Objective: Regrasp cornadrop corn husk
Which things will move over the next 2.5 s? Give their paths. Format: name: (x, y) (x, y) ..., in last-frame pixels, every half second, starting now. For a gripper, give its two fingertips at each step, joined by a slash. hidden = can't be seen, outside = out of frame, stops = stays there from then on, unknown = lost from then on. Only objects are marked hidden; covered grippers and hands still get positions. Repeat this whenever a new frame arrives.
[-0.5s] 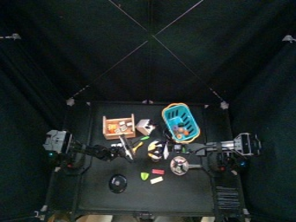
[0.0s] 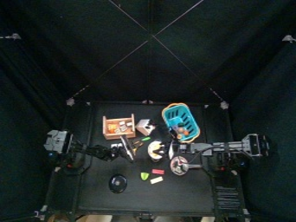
green corn husk: (145, 139) (157, 146) (168, 147) (168, 139) stops
left gripper: (143, 143)/(142, 140) (157, 146)/(156, 144) (167, 148)/(166, 146) (167, 141)/(166, 140) (168, 141)/(164, 136) (162, 143)/(154, 130)
right gripper: (153, 152)/(159, 144) (167, 152)/(170, 146) (171, 146)/(173, 141) stops

